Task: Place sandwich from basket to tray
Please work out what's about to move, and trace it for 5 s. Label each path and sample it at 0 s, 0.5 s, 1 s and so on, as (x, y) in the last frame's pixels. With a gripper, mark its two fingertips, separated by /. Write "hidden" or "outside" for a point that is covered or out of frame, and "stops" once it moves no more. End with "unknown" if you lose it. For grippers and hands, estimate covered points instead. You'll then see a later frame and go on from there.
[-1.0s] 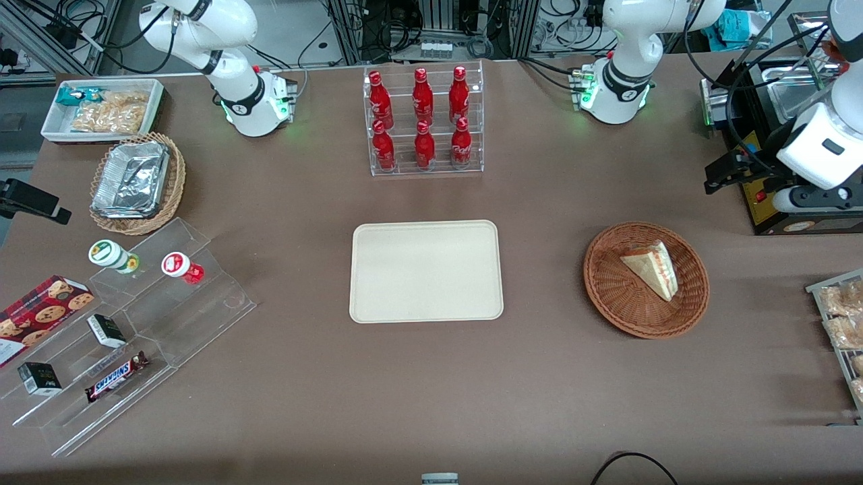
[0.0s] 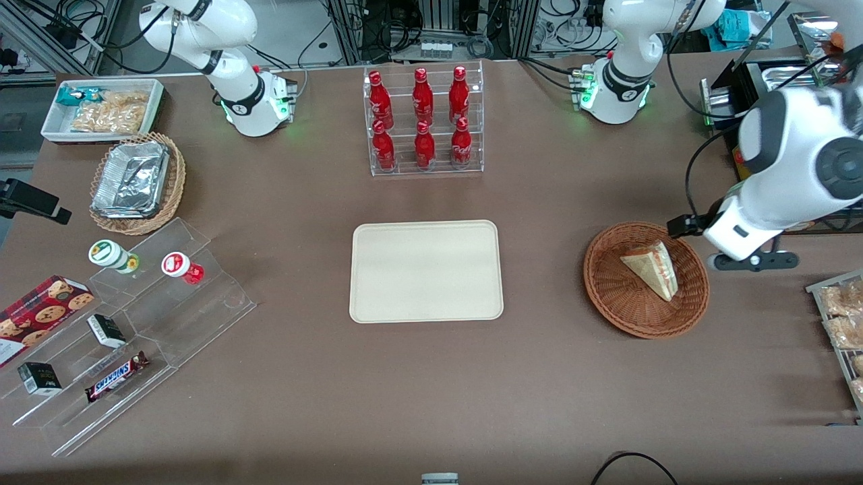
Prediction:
triangular sandwich: (653, 268) (653, 268) (653, 268) (653, 268) (620, 266) (580, 264) (495, 269) (451, 269) (438, 269) stops
gripper: (674, 235)/(719, 233) (653, 254)/(686, 236) (648, 269)/(669, 243) (650, 267)/(661, 253) (649, 258)/(654, 253) (582, 251)/(587, 249) (496, 254)/(502, 252) (449, 255)/(454, 254) (431, 256)/(436, 255) (415, 262)/(443, 255) (440, 251)/(477, 238)

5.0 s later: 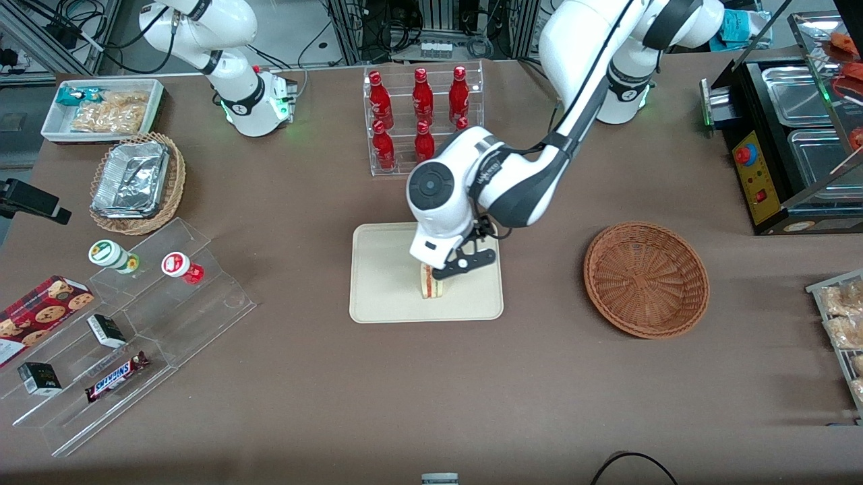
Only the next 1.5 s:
gripper: (444, 252)/(481, 239) (515, 252)/(556, 241) (597, 219)/(642, 214) (670, 189)/(720, 189)

